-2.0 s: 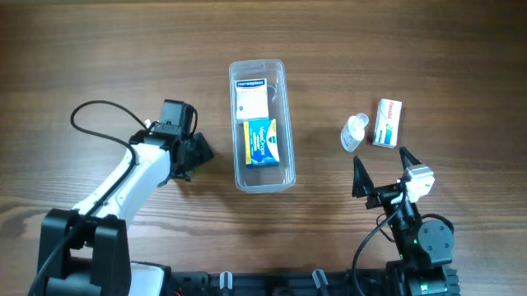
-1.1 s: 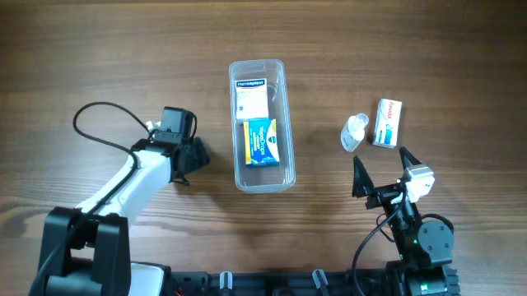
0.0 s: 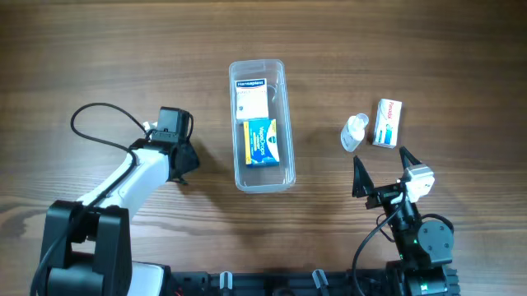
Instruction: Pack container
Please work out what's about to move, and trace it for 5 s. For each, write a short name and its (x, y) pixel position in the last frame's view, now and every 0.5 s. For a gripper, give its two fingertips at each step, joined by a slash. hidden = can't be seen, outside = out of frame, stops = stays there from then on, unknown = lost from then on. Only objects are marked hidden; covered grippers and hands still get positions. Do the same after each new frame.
left gripper: (169, 168)/(192, 158) (166, 163)/(190, 153) (172, 151)/(196, 141) (218, 160)/(243, 158) (239, 167)/(265, 169) (244, 172)/(270, 174) (244, 174)/(271, 175) (215, 169)/(244, 163) (177, 161)/(206, 145) (138, 154)/(169, 128) (137, 149)/(171, 120)

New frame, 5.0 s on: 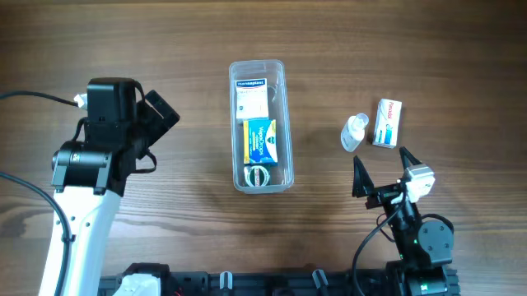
right gripper: (356, 156)/(402, 147) (343, 160)/(381, 147) (300, 158)/(334, 144) (250, 154)/(279, 139) (254, 160)/(276, 153) (259, 167)/(273, 164) (260, 171)/(269, 171) (261, 172)/(269, 172) (263, 171)/(270, 171) stops

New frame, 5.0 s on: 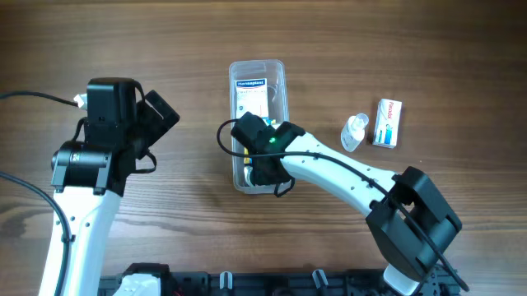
right gripper: (265, 174)/(272, 174) (265, 174)/(272, 174) (260, 175)/(267, 175) (258, 175)/(264, 175) (263, 175)/(270, 175) (265, 175)/(272, 175) (262, 175)/(268, 175) (264, 139)/(274, 139) (305, 100)/(333, 101) (341, 98)/(374, 99) (338, 117)/(372, 119)

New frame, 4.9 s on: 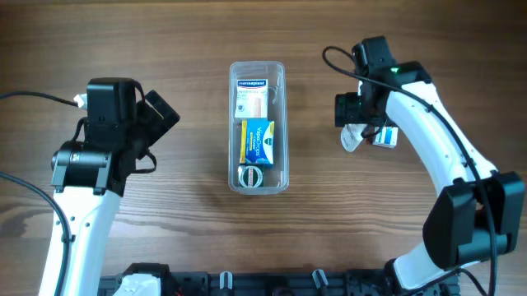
small white bottle: (354, 132) (354, 132) (354, 132) (354, 134) (352, 136) (331, 130) (300, 142) (274, 154) (273, 166) stops
right gripper: (338, 116)/(372, 118) (338, 122)/(371, 123) (339, 128)/(370, 130) (346, 128)/(364, 129) (344, 126)/(362, 128) (323, 121)/(342, 122) (291, 136)/(310, 137) (265, 151)/(284, 153) (263, 160)/(282, 161) stops

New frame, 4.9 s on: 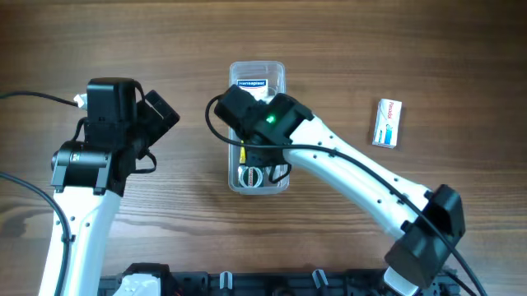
right gripper: (265, 160)/(284, 161) (266, 161)/(285, 162) (267, 165)/(285, 165) (267, 166)/(285, 166) (267, 166)/(285, 166) (267, 167)/(285, 167) (267, 169)/(285, 169) (267, 170)/(285, 170) (267, 171)/(286, 171) (264, 172)/(289, 171) (262, 172)/(292, 170)

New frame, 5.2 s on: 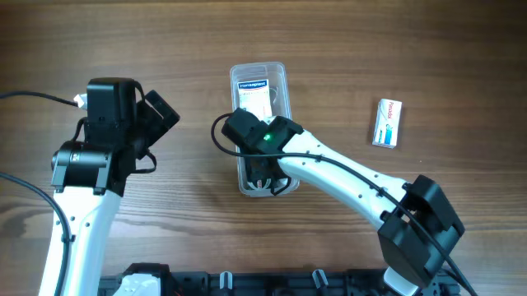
white Panadol box: (387, 123) (387, 123) (387, 123) (387, 123) (387, 123) (387, 123) (387, 123) (386, 124) (385, 124) (375, 121) (357, 113)
right gripper: (261, 172)/(293, 170) (259, 167)/(297, 165) (255, 160)/(295, 158) (265, 141)/(304, 141) (326, 91)/(361, 99) (371, 87)/(404, 97) (370, 107)/(404, 115) (368, 120)/(400, 126) (370, 121)/(397, 125) (363, 113)/(387, 116) (346, 95)/(371, 99)

